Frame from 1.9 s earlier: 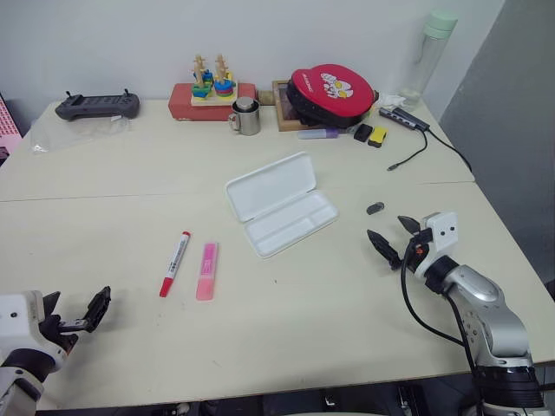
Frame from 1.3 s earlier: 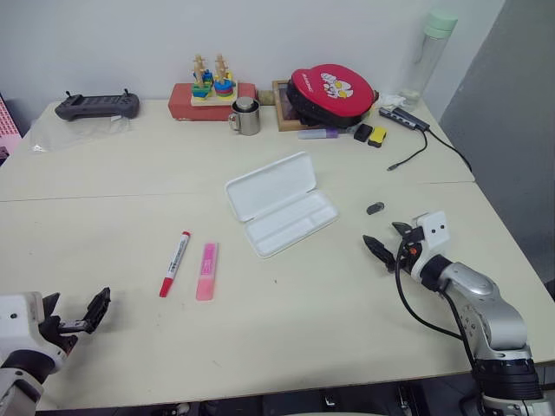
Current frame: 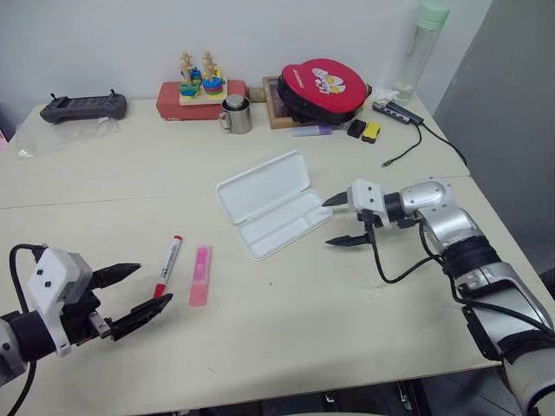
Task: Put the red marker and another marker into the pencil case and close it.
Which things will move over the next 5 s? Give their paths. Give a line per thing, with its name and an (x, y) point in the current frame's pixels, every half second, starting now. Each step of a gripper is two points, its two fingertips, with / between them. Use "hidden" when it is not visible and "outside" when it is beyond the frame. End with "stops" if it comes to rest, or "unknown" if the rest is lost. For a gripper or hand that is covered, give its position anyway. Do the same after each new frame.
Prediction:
white plastic pencil case: (275, 205) (275, 205) (282, 202) (281, 206) (274, 223) (273, 242) (277, 248) stops
left gripper: (141, 265)/(173, 294) (137, 261)/(172, 286) (142, 257)/(178, 280) (147, 255)/(183, 276) (149, 254)/(185, 274) (152, 252)/(187, 271) (153, 251)/(188, 271) (132, 253)/(170, 268) (137, 250)/(175, 259) (143, 257)/(174, 263) (147, 267)/(169, 270)
right gripper: (322, 205)/(325, 242) (315, 218)/(323, 250) (317, 226)/(320, 240) (315, 234)/(316, 241) (312, 253)/(314, 259) (310, 274)/(312, 280) (309, 270)/(318, 295) (301, 238)/(308, 275) (301, 226)/(305, 263) stops

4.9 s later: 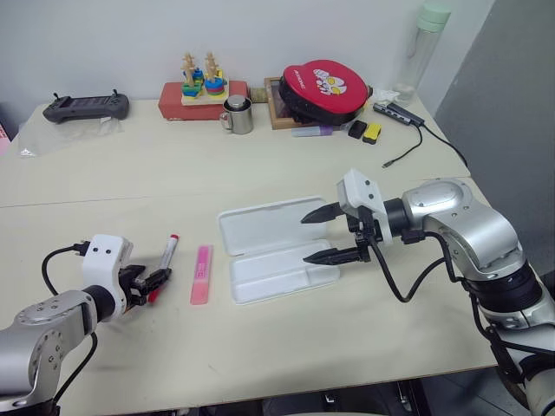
red and white marker: (163, 268) (156, 266) (142, 256) (184, 255) (242, 257) (272, 257) (280, 260) stops
left gripper: (146, 266)/(172, 270) (155, 268)/(163, 270) (146, 256)/(151, 259) (185, 255)/(190, 260) (237, 257)/(241, 265) (265, 249)/(271, 263) (271, 229)/(283, 260) (202, 238)/(231, 260) (173, 250)/(210, 260) (189, 262)/(220, 261) (190, 262)/(208, 264)
right gripper: (300, 222)/(303, 259) (300, 222)/(303, 259) (304, 222)/(307, 259) (307, 224)/(309, 262) (309, 227)/(311, 265) (310, 228)/(312, 266) (308, 227)/(311, 264) (312, 228)/(315, 265) (317, 230)/(320, 267) (320, 232)/(324, 270) (321, 233)/(324, 271)

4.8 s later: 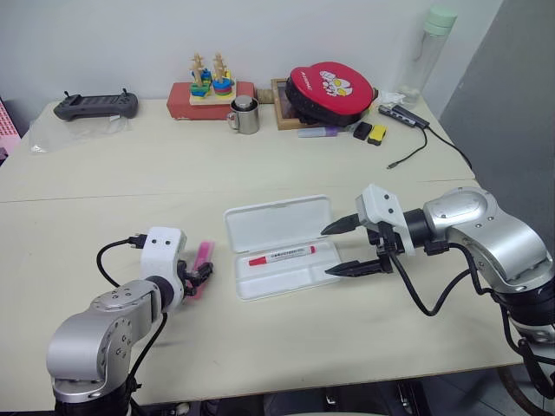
pink highlighter: (199, 270) (199, 270) (204, 270) (232, 267) (263, 271) (276, 276) (279, 283) stops
left gripper: (186, 263)/(212, 263) (197, 264)/(212, 268) (207, 266)/(217, 275) (241, 257)/(246, 274) (272, 260)/(276, 278) (282, 253)/(289, 278) (275, 234)/(288, 275) (266, 222)/(282, 264) (266, 213)/(282, 256) (247, 170)/(268, 217) (251, 170)/(272, 218)
right gripper: (321, 233)/(324, 271) (321, 232)/(325, 270) (322, 231)/(326, 269) (322, 229)/(326, 266) (322, 227)/(325, 264) (321, 229)/(324, 266) (323, 230)/(325, 268) (326, 225)/(327, 262) (336, 214)/(334, 246) (359, 192)/(349, 218) (371, 197)/(360, 216)

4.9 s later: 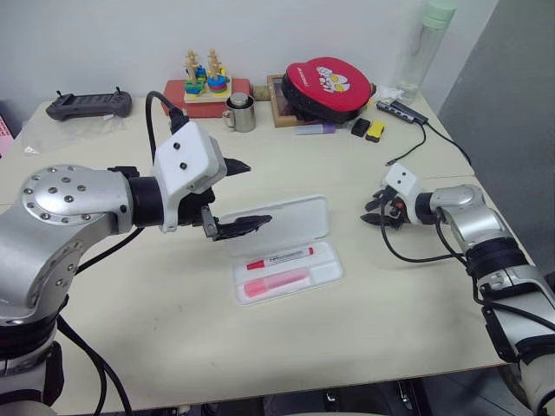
small dark grey eraser: (373, 205) (373, 205) (366, 205) (367, 200) (351, 225) (330, 257) (326, 267) stops
left gripper: (251, 169)/(272, 218) (248, 172)/(270, 218) (247, 173)/(269, 218) (240, 188)/(261, 231) (231, 210)/(253, 252) (228, 221)/(249, 263) (228, 214)/(249, 255) (224, 206)/(243, 240) (218, 195)/(232, 216) (219, 192)/(226, 199) (237, 197)/(242, 204)
right gripper: (372, 196)/(360, 217) (368, 204)/(361, 213) (369, 205)/(369, 210) (371, 200)/(371, 205) (357, 223)/(357, 229) (336, 250)/(337, 260) (331, 253)/(332, 272) (332, 244)/(333, 265) (334, 234)/(334, 245) (335, 225)/(336, 229) (335, 225)/(336, 229)

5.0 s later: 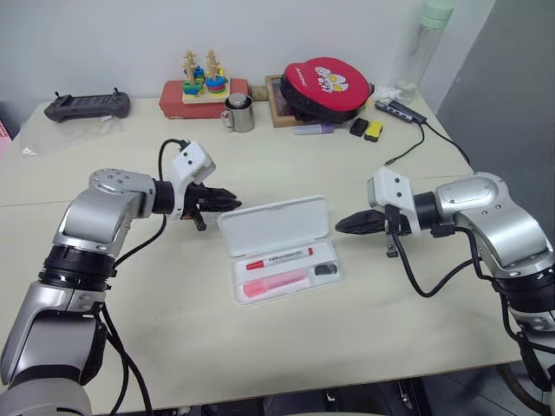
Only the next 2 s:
white plastic pencil case: (280, 249) (281, 258) (284, 269) stops
left gripper: (237, 197)/(242, 204) (250, 218)/(253, 224) (268, 236)/(271, 246) (284, 255)/(288, 264) (287, 250)/(291, 259)
right gripper: (335, 225)/(336, 229) (338, 224)/(338, 228) (346, 216)/(346, 219) stops

